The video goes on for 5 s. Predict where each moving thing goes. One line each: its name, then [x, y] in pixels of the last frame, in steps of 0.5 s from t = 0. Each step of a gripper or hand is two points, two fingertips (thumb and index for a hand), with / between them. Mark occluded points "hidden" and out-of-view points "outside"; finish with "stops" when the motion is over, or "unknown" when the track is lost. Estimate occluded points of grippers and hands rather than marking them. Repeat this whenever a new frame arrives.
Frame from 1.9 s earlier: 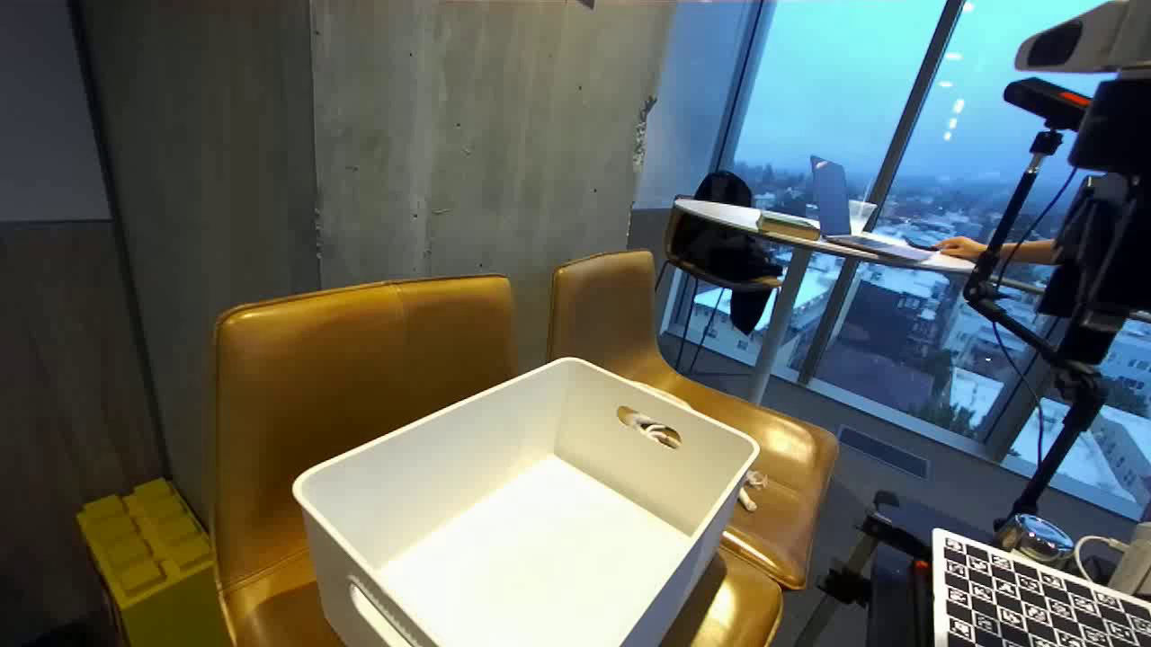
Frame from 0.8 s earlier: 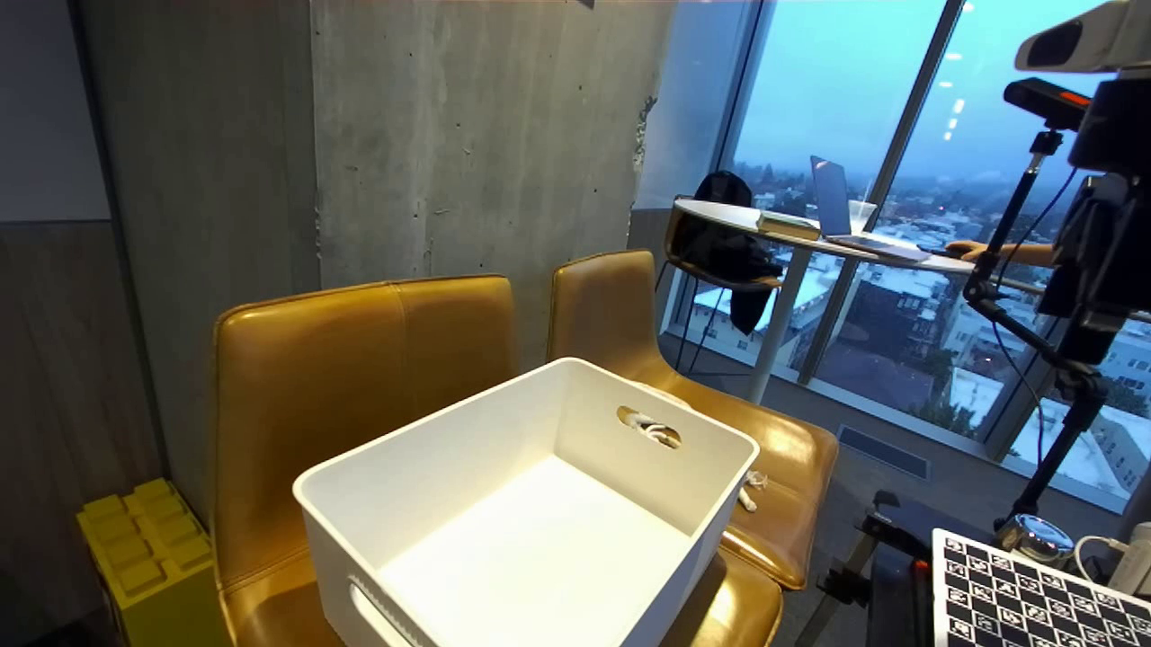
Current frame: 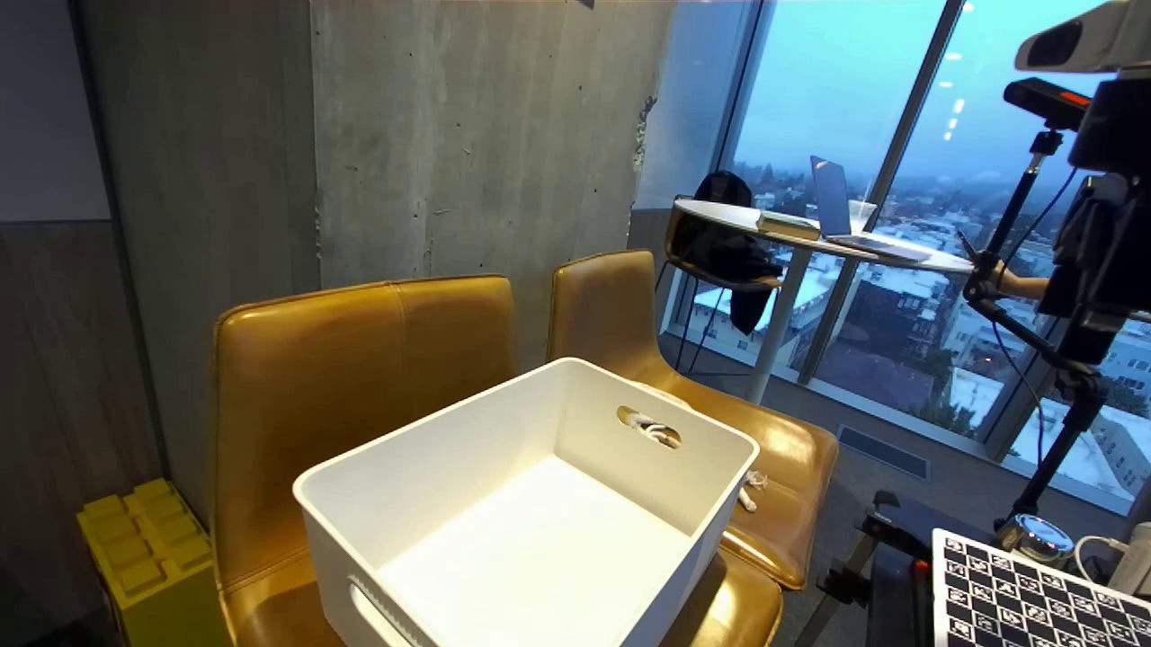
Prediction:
gripper: [1054, 313]/[1073, 356] [1054, 313]/[1073, 356] [1054, 313]/[1073, 356] [1054, 313]/[1073, 356] [1054, 313]/[1073, 356] [1052, 314]/[1071, 357] [911, 311]/[892, 341] [838, 272]/[803, 293] [814, 278]/[777, 290] [755, 304]/[717, 315] [702, 345]/[664, 360]

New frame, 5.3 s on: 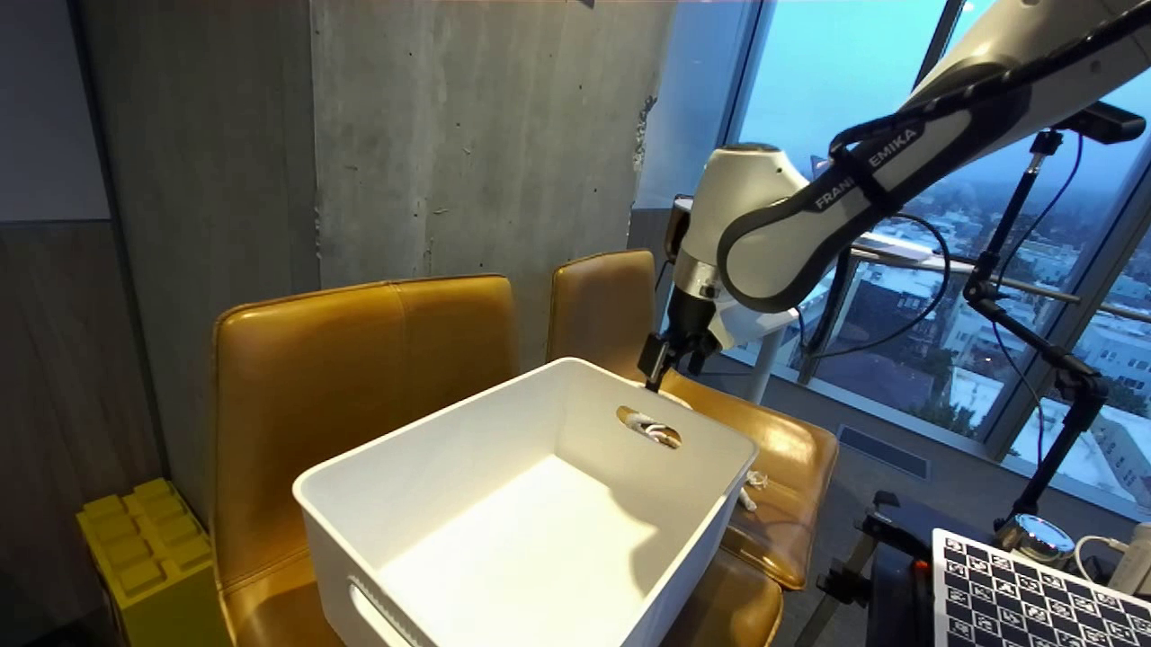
thick white rope with taped end: [673, 440] [673, 440] [673, 440] [674, 438] [680, 429] [686, 420] [677, 345] [654, 214] [595, 206] [595, 298] [553, 448]
gripper: [692, 372]/[653, 390] [677, 380]/[638, 397] [666, 404]/[627, 423] [646, 426]/[623, 437] [636, 430]/[632, 433] [654, 386]/[649, 389] [680, 272]/[675, 274] [685, 108]/[680, 107] outside [626, 195]/[619, 197] [629, 217]/[613, 218]

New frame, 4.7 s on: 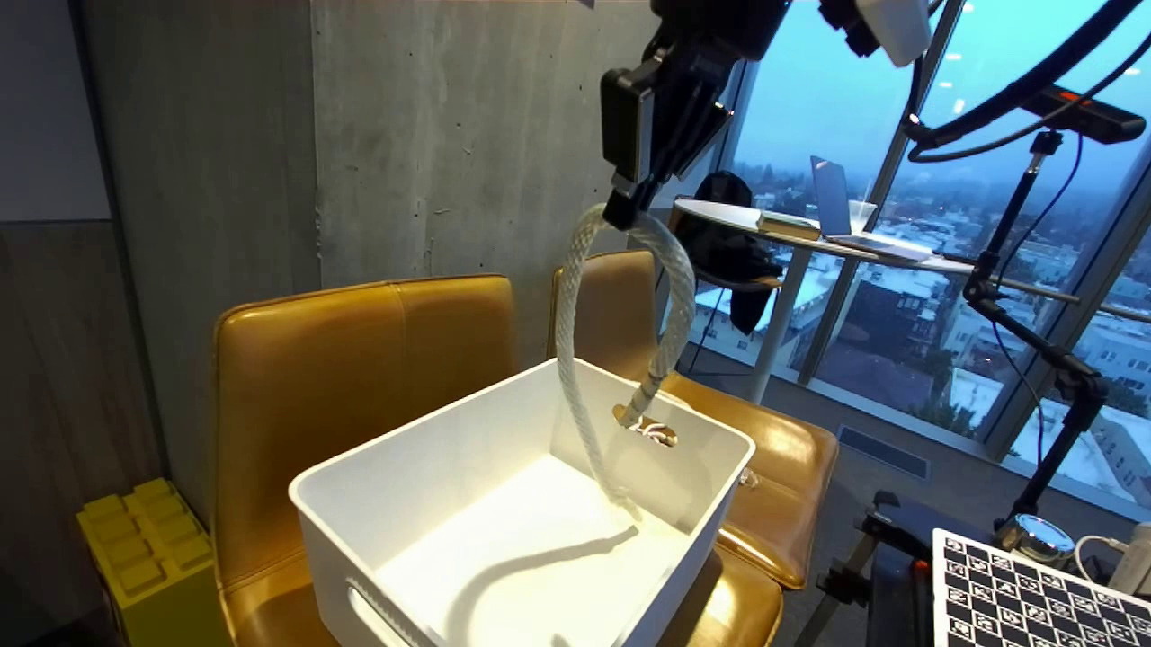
thick white rope with taped end: [622, 341] [523, 512] [543, 550] stops
white braided rope with frayed ends: [658, 431] [658, 431] [658, 431] [658, 431] [658, 431] [658, 431] [658, 431] [658, 431] [658, 431] [658, 417] [658, 401]
human hand: outside outside outside outside [1147, 406]/[1140, 392] [1139, 426]/[1120, 410] [1134, 447]/[1111, 424] [1136, 455]/[1113, 433] [1140, 461]/[1116, 441] outside outside
gripper: [624, 222]/[616, 223] [648, 238]/[618, 242] [718, 272]/[676, 285] [771, 285]/[744, 301] [751, 305]/[733, 325] [715, 346]/[701, 368] [693, 378]/[679, 402] [690, 397]/[677, 422] [691, 401]/[682, 416] [692, 412]/[692, 412] [688, 372]/[688, 372]

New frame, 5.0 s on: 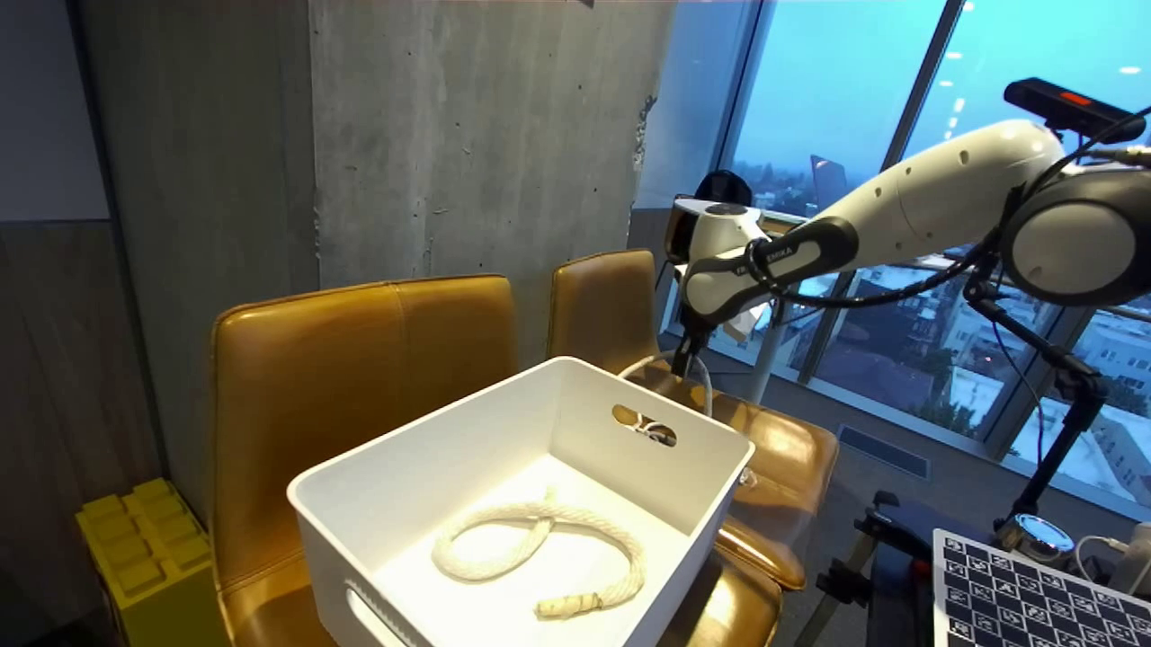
white braided rope with frayed ends: [658, 401] [646, 350] [623, 284] [620, 229] [695, 188] [783, 245] [716, 281] [629, 402] [569, 509] [565, 535] [565, 534]
gripper: [688, 372]/[688, 372] [661, 305]/[661, 305] [630, 227]/[630, 227] [638, 146]/[638, 146] [713, 43]/[713, 43] [808, 103]/[808, 103] [741, 184]/[741, 184] [672, 202]/[672, 204] [685, 241]/[683, 260] [725, 248]/[720, 275] [751, 281]/[740, 307]

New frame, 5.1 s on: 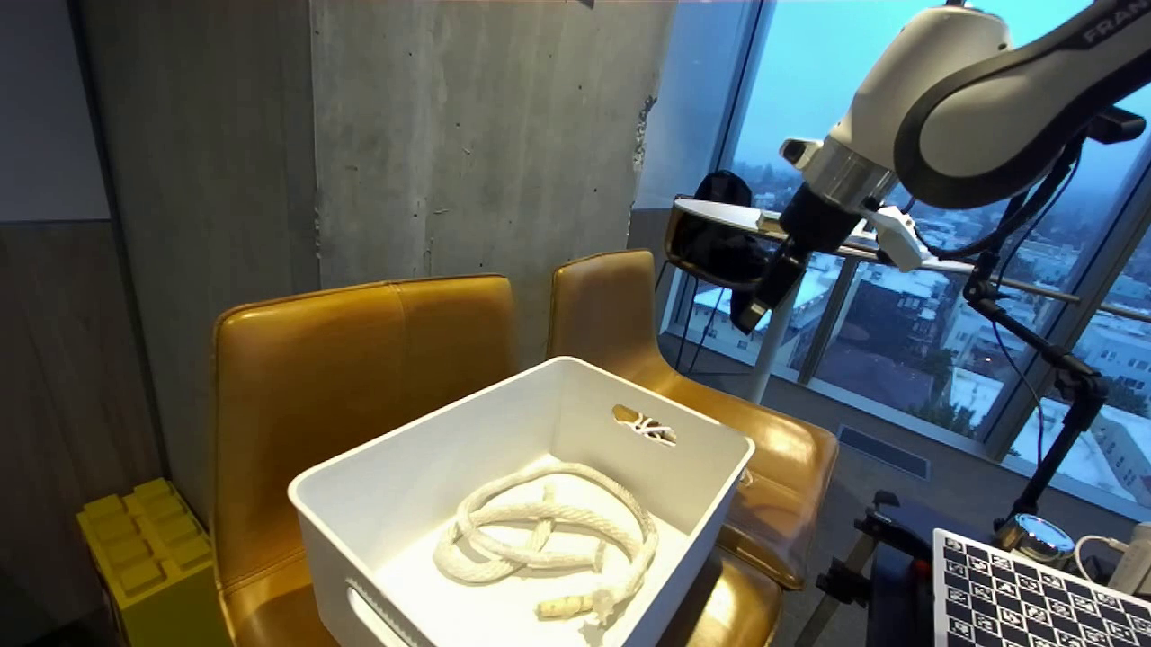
thin white cord: [705, 465] [705, 465] [705, 465] [705, 465] [705, 465] hidden hidden hidden [697, 435] [691, 368] [679, 284]
gripper: [757, 297]/[745, 323] [769, 349]/[756, 375] [757, 390]/[743, 416] [747, 424]/[733, 452] [750, 457]/[738, 487] [750, 467]/[743, 485] [751, 468]/[750, 470] [747, 455]/[747, 455] [733, 391]/[733, 391] [731, 301]/[731, 301] [707, 158]/[707, 158]

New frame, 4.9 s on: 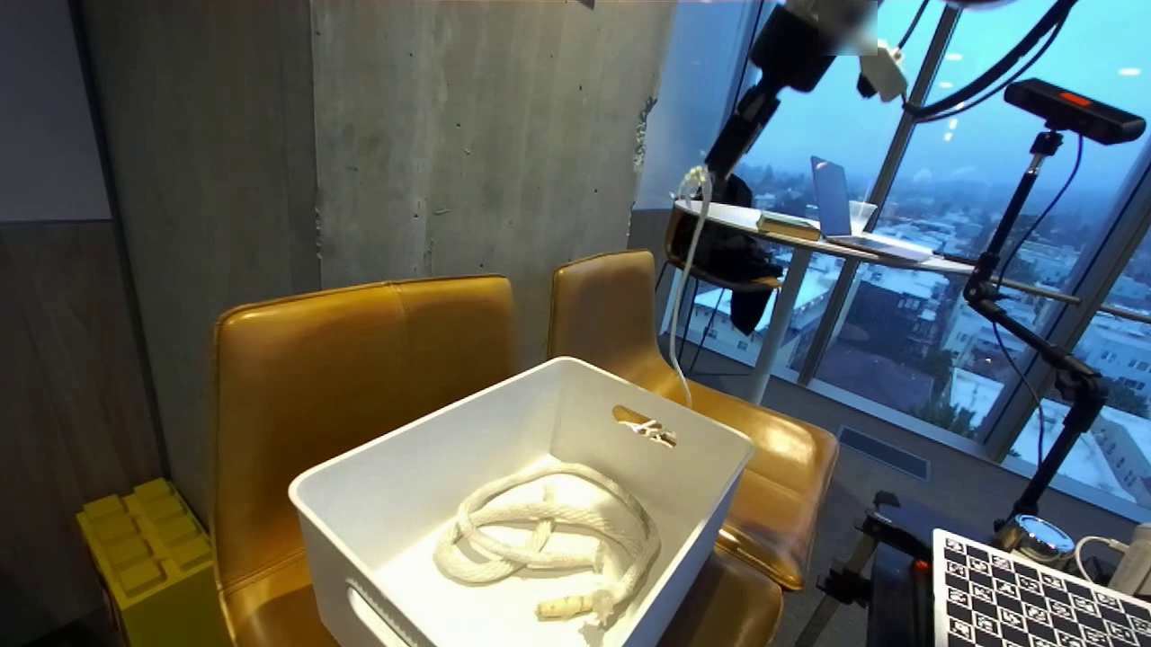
thin white cord: [685, 297] [639, 202] [616, 196] [523, 298] [609, 431] [569, 519] [539, 558] stops
gripper: [710, 182]/[710, 182] outside outside outside [680, 196]/[680, 196] [666, 249]/[663, 256] [688, 257]/[675, 284] [730, 277]/[717, 307] [733, 321]/[725, 350] [710, 352]/[707, 382] [697, 380]/[697, 412]

